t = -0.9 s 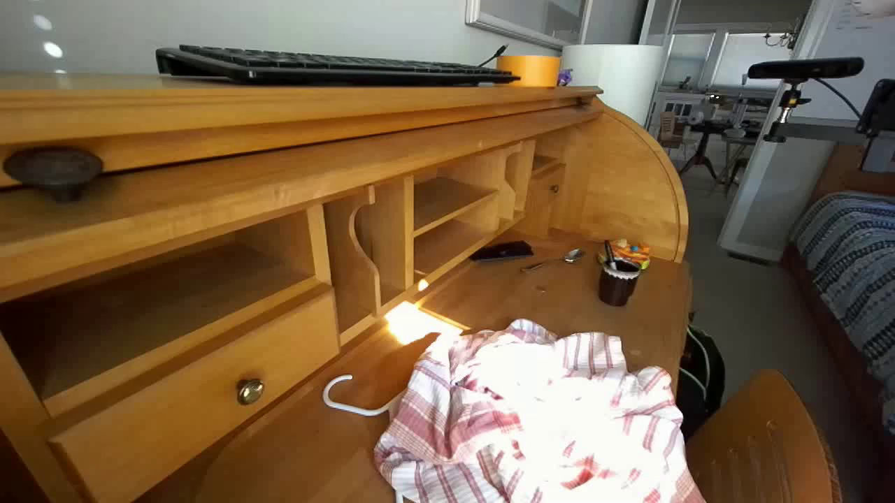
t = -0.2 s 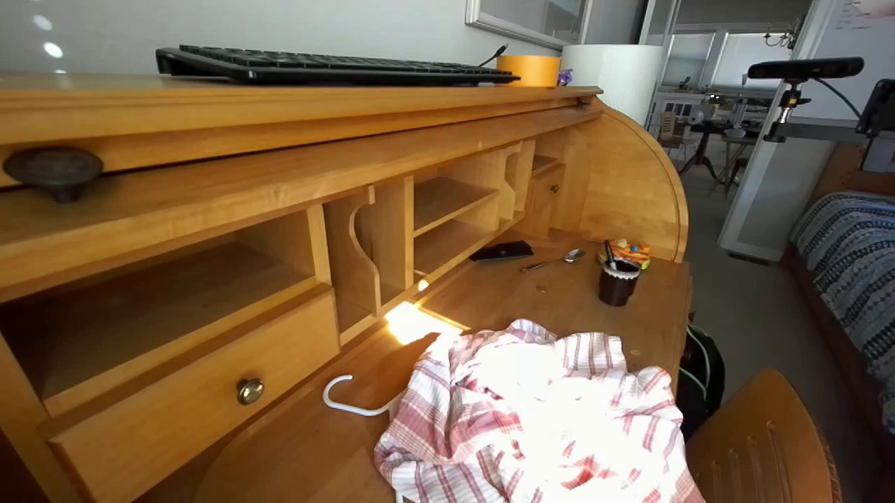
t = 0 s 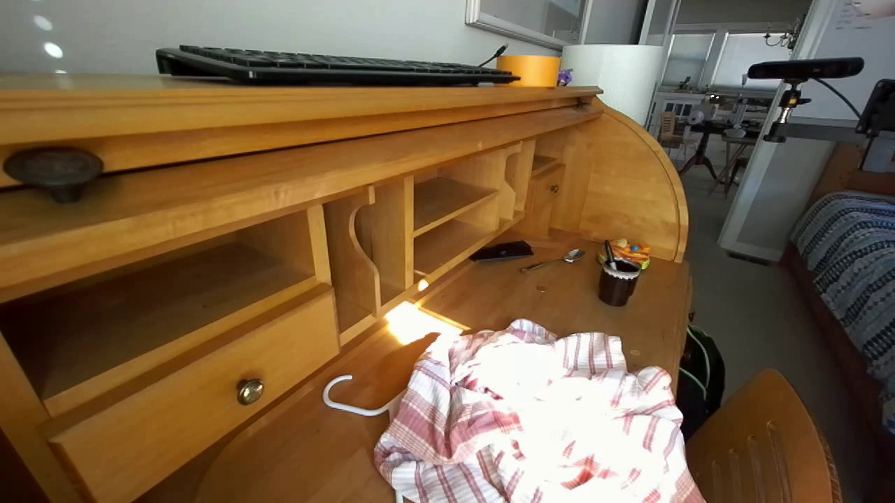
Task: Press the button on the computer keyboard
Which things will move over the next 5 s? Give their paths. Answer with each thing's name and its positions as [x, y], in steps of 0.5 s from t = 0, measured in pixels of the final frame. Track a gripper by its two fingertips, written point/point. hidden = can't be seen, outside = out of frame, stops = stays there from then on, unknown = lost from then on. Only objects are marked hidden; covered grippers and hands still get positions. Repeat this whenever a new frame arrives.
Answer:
black robot gripper: outside [803, 99]/[887, 75] [700, 42]/[765, 21] outside outside outside outside outside outside [412, 9]/[417, 7] [393, 17]/[400, 17]

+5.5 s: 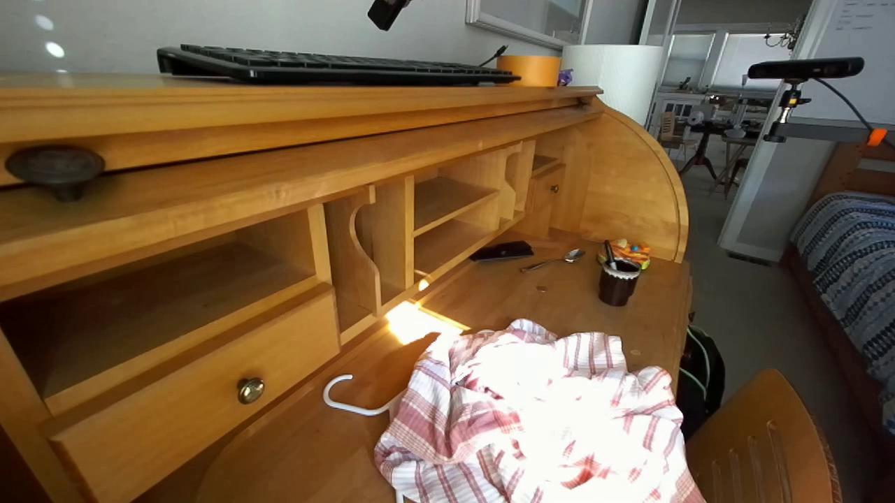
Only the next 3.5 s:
black robot gripper: [376, 25]/[383, 25] [374, 35]/[381, 35] [371, 45]/[378, 45] [370, 55]/[377, 54] [369, 59]/[376, 58] [370, 37]/[377, 37] [406, 3]/[411, 1] outside

